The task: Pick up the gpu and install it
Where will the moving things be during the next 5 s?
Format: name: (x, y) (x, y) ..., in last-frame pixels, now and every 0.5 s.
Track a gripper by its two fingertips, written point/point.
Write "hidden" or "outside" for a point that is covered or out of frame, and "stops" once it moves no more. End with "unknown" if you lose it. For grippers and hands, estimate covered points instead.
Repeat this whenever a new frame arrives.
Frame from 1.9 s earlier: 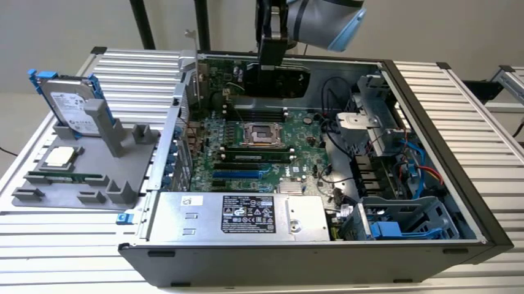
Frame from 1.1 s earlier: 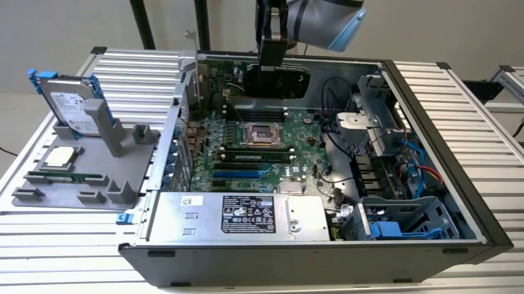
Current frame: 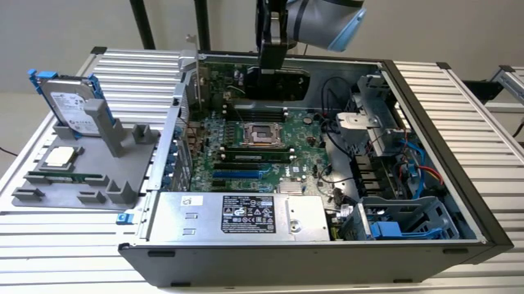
green graphics card with black cooler: (253, 81) (253, 81) (253, 82) (253, 82) (254, 83) (254, 84) (257, 86) (260, 88) stops

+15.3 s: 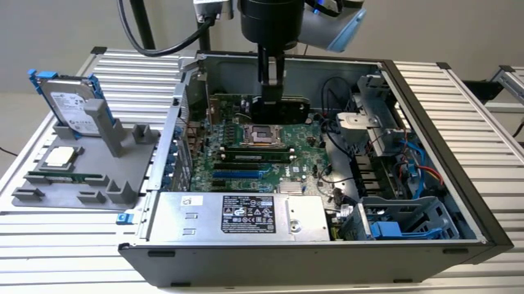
green graphics card with black cooler: (258, 109) (258, 110) (258, 111) (258, 112) (257, 113) (257, 114) (257, 116) stops
gripper: (268, 108)/(268, 108) (268, 109)/(268, 109) (267, 110)/(267, 110) (267, 111)/(267, 111) (267, 112)/(267, 112) (265, 114)/(265, 114) (265, 115)/(265, 115) stops

